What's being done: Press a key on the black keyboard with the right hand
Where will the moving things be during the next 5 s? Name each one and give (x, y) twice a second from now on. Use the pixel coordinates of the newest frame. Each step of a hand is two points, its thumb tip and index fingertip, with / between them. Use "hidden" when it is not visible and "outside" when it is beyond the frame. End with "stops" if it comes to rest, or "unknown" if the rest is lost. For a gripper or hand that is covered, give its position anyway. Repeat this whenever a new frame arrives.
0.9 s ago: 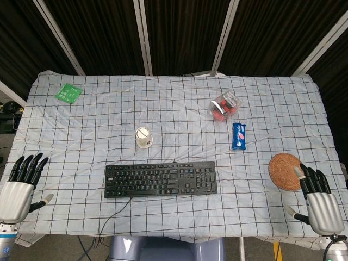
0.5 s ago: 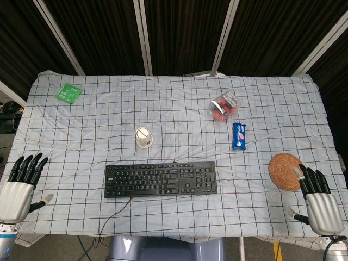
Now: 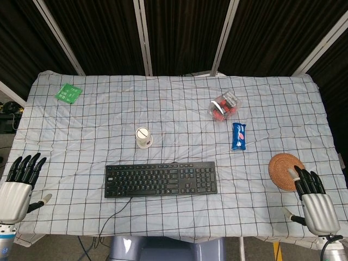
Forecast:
left robot hand: (51, 195)/(45, 159) (48, 194)/(41, 158) stops
right robot hand: (283, 209)/(289, 170) (261, 212)/(258, 177) (232, 213)/(224, 186) (220, 217)/(211, 192) (218, 215)/(210, 191) (216, 213)/(209, 190) (212, 212)/(205, 190) (210, 212)/(204, 190) (208, 211)/(202, 189) (213, 203)/(207, 179) (238, 201)/(232, 169)

